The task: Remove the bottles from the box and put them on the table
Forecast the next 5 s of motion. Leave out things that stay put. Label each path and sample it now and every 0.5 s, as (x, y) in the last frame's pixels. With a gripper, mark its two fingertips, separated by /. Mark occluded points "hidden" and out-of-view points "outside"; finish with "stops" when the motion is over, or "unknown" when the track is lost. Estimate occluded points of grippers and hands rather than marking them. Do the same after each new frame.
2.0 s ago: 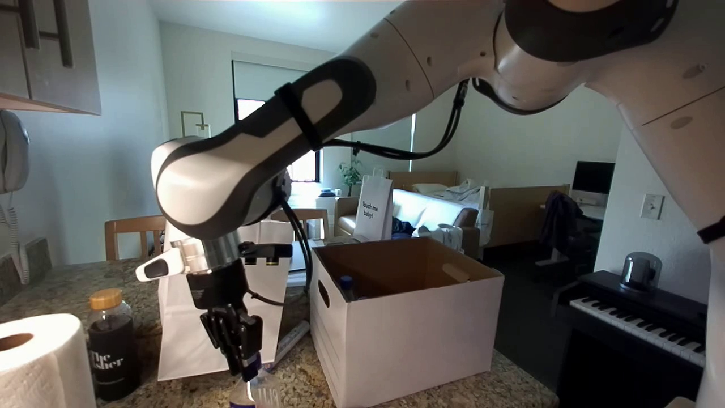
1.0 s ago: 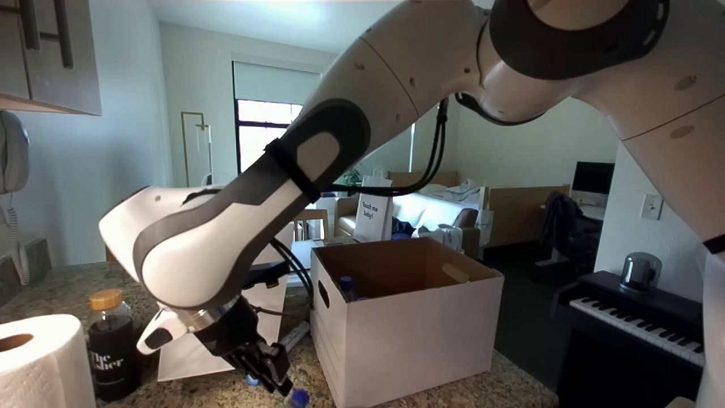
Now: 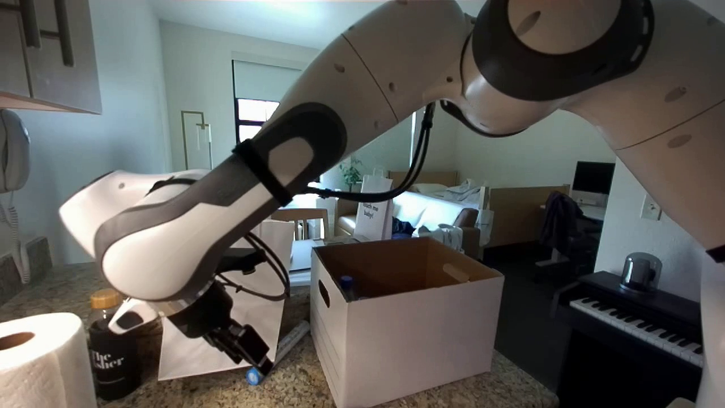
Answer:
gripper: (243, 361)/(267, 371) (283, 246)/(301, 256) (345, 168)/(359, 173) (411, 175)/(423, 182) (412, 214)/(425, 221) (384, 237)/(397, 244) (361, 255)/(374, 264) (343, 270)/(356, 282) (348, 281)/(359, 291) (350, 288)/(355, 292) (350, 288)/(351, 289)

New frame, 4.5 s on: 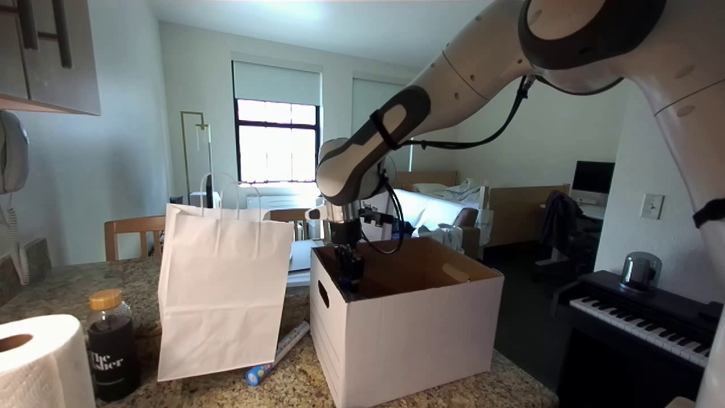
Fiji water bottle with blue cap: (348, 312) (348, 312) (348, 312) (363, 315) (362, 316) (362, 316) (363, 316) (364, 316) (364, 316) (362, 286) (363, 235)
gripper: (350, 288)/(355, 292) (351, 288)/(351, 289) (345, 285)/(352, 292) (338, 279)/(351, 291) (338, 279)/(352, 291) (352, 278)/(365, 289) (359, 294)/(373, 303) (363, 296)/(370, 301) (363, 295)/(369, 299) (357, 262)/(362, 266) (354, 201)/(360, 206)

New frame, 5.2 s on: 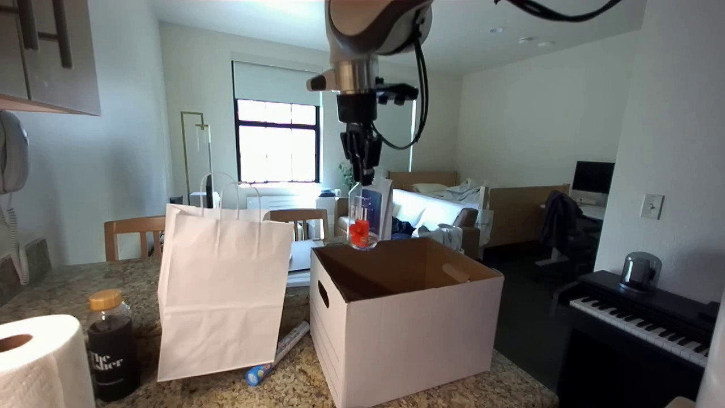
Fiji water bottle with blue cap: (364, 214) (369, 214) (357, 258) (335, 329) (322, 368) (289, 396) (264, 401) (241, 406) stops
gripper: (359, 181)/(366, 185) (357, 165)/(369, 164) (333, 207)/(349, 206) (316, 280)/(334, 281) (308, 325)/(323, 329) (268, 363)/(277, 374) outside outside (244, 350)/(219, 404) (340, 253)/(324, 279) (405, 207)/(393, 218)

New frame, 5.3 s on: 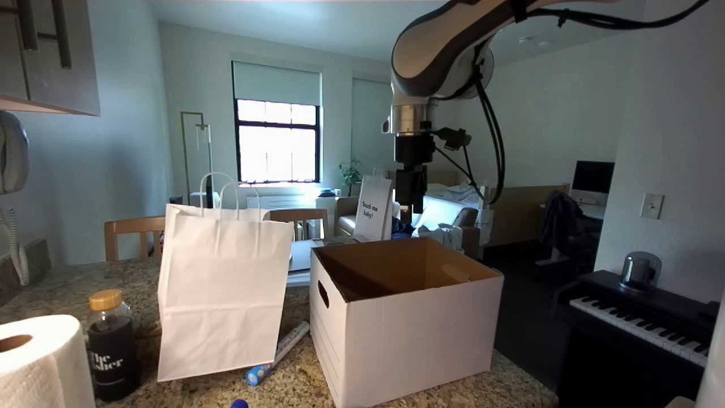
gripper: (418, 214)/(407, 224) (427, 220)/(418, 228) (445, 220)/(443, 225) (444, 239)/(441, 243) (435, 248)/(433, 252) (435, 248)/(433, 252) (418, 264)/(414, 271) (411, 278)/(404, 286) (408, 284)/(398, 294) (400, 286)/(389, 297) (393, 293)/(373, 302)

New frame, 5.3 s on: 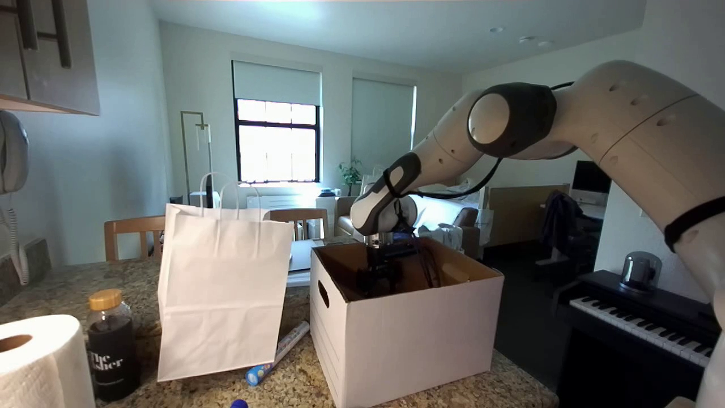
gripper: (392, 296)/(369, 303) (397, 298)/(372, 303) (407, 297)/(381, 303) (403, 294)/(378, 300) (406, 293)/(381, 300) (405, 293)/(381, 299) (400, 292)/(375, 298) (385, 290)/(360, 294) (388, 297)/(361, 299) (410, 304)/(383, 307) (404, 314)/(380, 317)

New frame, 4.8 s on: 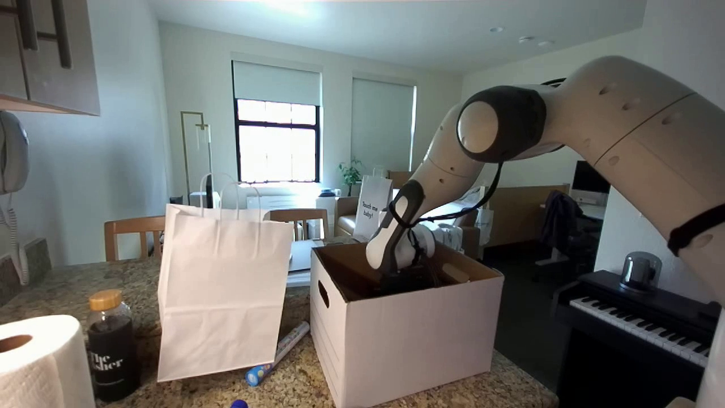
gripper: (410, 315)/(383, 319) (400, 316)/(384, 318) (399, 317)/(396, 317) (401, 303)/(398, 304) (412, 296)/(399, 299) (415, 299)/(390, 305) (419, 298)/(392, 303) (420, 289)/(393, 293) (411, 298)/(383, 303) (404, 302)/(377, 307) (400, 304)/(373, 309)

